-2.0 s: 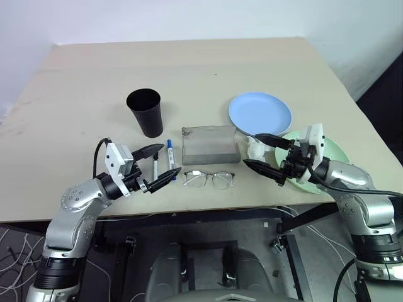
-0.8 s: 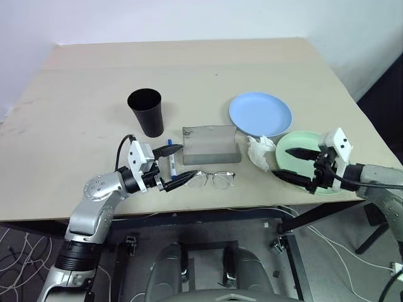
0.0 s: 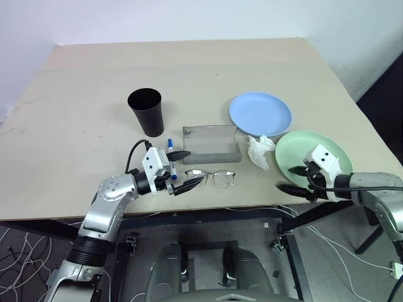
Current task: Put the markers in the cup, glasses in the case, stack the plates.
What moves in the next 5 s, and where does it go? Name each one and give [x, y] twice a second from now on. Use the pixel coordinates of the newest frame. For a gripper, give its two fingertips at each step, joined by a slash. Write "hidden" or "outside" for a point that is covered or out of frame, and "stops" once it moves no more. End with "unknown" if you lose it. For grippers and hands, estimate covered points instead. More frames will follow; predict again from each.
green plate: [314, 162] [307, 157] [306, 145] [296, 96] [261, 101] [247, 109] [251, 111] stops
crumpled white tissue: [259, 151] [254, 150] [253, 149] [253, 149] [253, 149] [253, 149] [253, 149] [253, 151] [251, 148] stops
left gripper: [191, 152]/[205, 177] [190, 157]/[203, 181] [190, 150]/[204, 174] [187, 142]/[201, 167] [186, 143]/[201, 167] [186, 145]/[201, 169] [188, 145]/[202, 169] [188, 145]/[203, 169] [187, 146]/[202, 170] [186, 144]/[202, 167] [186, 142]/[203, 164]
right gripper: [288, 169]/[276, 186] [289, 168]/[285, 173] [296, 154]/[291, 158] [287, 107]/[280, 113] [251, 110]/[246, 115] [235, 120]/[231, 123] [239, 122]/[235, 126] [238, 122]/[234, 130] [249, 111]/[237, 127] [260, 119]/[246, 134] [263, 137]/[248, 148]

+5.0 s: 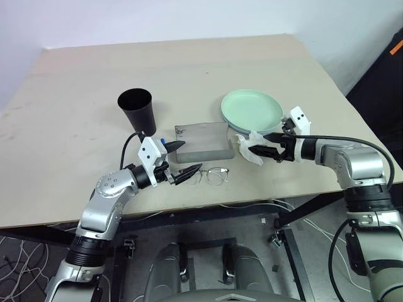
crumpled white tissue: [251, 148] [251, 145] [249, 145] [253, 120] [244, 96] [254, 113] stops
left gripper: [186, 142]/[203, 164] [186, 143]/[202, 165] [185, 142]/[202, 164] [181, 140]/[198, 162] [177, 140]/[195, 162] [176, 142]/[193, 162] [174, 142]/[192, 162] [167, 143]/[185, 164] [159, 145]/[177, 165] [157, 147]/[175, 167] [160, 148]/[179, 168]
right gripper: [263, 137]/[248, 148] [258, 140]/[248, 148] [253, 143]/[248, 147] [259, 120]/[254, 123] [249, 96]/[244, 99] [254, 113]/[250, 116] [272, 93]/[253, 106] [242, 118]/[232, 135] [212, 144]/[210, 164] [203, 162]/[205, 181] [202, 169]/[204, 184]

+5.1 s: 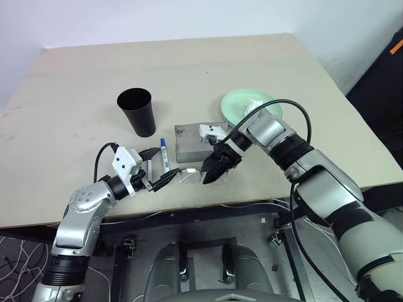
eyeglasses: [204, 176] [204, 177] [207, 172] [207, 155] [204, 139] [204, 145] [201, 148] stops
left gripper: [161, 148]/[179, 168] [162, 149]/[181, 169] [163, 149]/[182, 169] [163, 149]/[182, 169] [159, 152]/[179, 171] [155, 156]/[175, 175] [154, 156]/[174, 174] [154, 154]/[174, 173] stops
right gripper: [201, 171]/[203, 184] [200, 174]/[200, 181] [201, 169]/[202, 173] [202, 152]/[203, 156] [199, 137]/[201, 141] [198, 144]/[200, 148] [195, 147]/[197, 152] [196, 147]/[197, 152] [196, 139]/[197, 145] [195, 124]/[195, 129] [197, 120]/[197, 125]

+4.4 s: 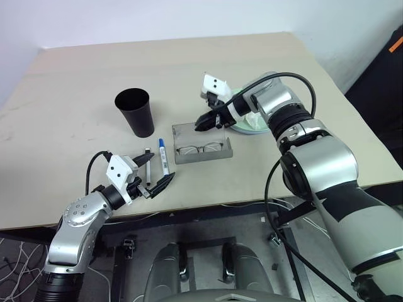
gray glasses case: [202, 142] [202, 142] [202, 143] [202, 143] [202, 148] [202, 152] stops
left gripper: [155, 153]/[175, 172] [155, 152]/[176, 171] [155, 150]/[176, 169] [156, 149]/[176, 168] [156, 150]/[176, 169] [159, 148]/[179, 167] [156, 147]/[176, 166] [148, 144]/[170, 160] [128, 139]/[154, 148] [121, 138]/[149, 145] [125, 149]/[154, 153]
right gripper: [195, 125]/[195, 130] [197, 121]/[197, 126] [198, 116]/[199, 121] [199, 114]/[200, 118] [202, 126]/[201, 131] [193, 133]/[192, 137] [196, 139]/[195, 143] [197, 145]/[196, 150] [196, 144]/[195, 148] [204, 137]/[203, 142] [208, 135]/[207, 139]

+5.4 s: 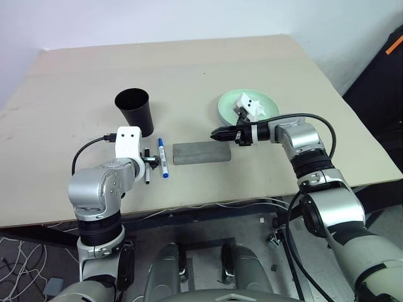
black-capped marker: [148, 166] [144, 165] [140, 163] [145, 151] [160, 88] [139, 68] [128, 59] [126, 74] [124, 81] [127, 84] [127, 90]
left gripper: [128, 156]/[157, 159] [132, 155]/[151, 157] [135, 154]/[144, 156] [146, 138]/[151, 138] [162, 78]/[168, 79] [137, 55]/[144, 58] [125, 46]/[133, 48] [123, 61]/[130, 63] [120, 67]/[127, 69] [123, 70]/[130, 72] [122, 77]/[129, 79]
right gripper: [211, 133]/[210, 137] [213, 132]/[212, 135] [214, 131]/[213, 134] [214, 131]/[212, 135] [210, 130]/[209, 133] [213, 126]/[212, 130] [219, 120]/[218, 125] [223, 114]/[222, 119] [229, 109]/[225, 117] [233, 101]/[224, 120] [236, 101]/[225, 119]

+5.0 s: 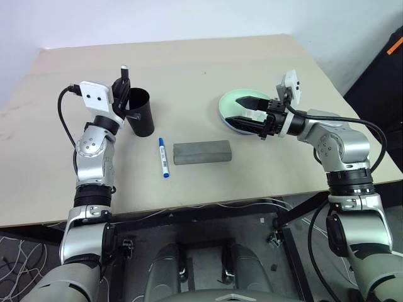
blue-capped marker: [164, 158] [164, 158] [164, 158] [164, 158] [164, 158] [164, 158] [164, 158] [157, 158] [163, 131] [171, 97] [153, 67]
left gripper: [122, 77]/[129, 79] [112, 75]/[140, 81] [109, 65]/[139, 70] [122, 92]/[152, 95] [136, 126]/[165, 130] [143, 148]/[171, 152] [146, 157]/[171, 159] [152, 158]/[161, 160] [159, 132]/[165, 134] [167, 100]/[174, 101] [149, 68]/[157, 70]

